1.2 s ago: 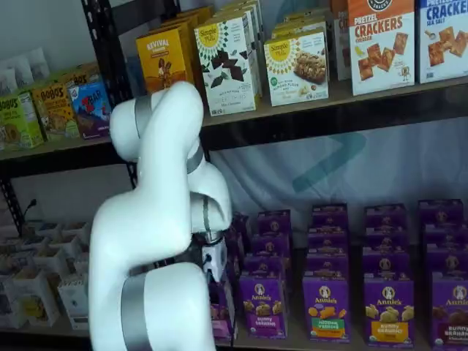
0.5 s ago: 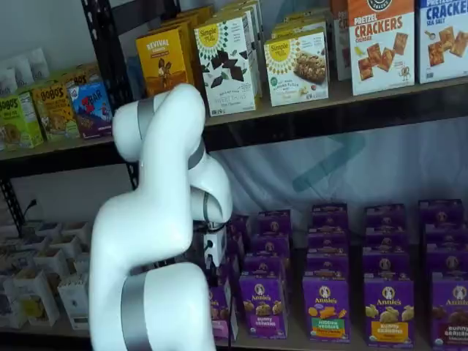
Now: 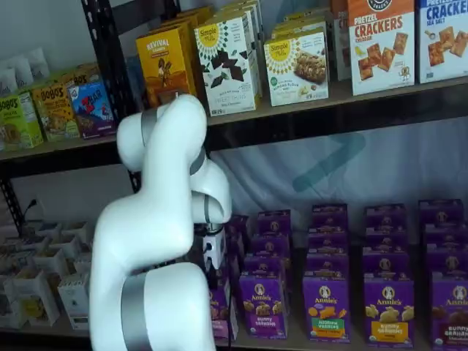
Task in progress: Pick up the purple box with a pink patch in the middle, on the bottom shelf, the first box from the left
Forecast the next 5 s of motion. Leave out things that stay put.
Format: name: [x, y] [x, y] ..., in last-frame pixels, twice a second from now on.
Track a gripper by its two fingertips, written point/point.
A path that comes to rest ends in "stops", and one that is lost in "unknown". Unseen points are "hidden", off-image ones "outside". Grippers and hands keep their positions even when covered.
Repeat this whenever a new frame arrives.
gripper: [214, 286]/[221, 265] [216, 292]/[224, 272] [217, 300]/[224, 280] [216, 305]/[224, 285] [216, 307]/[223, 289] [217, 305]/[223, 291] [217, 305]/[223, 292] stops

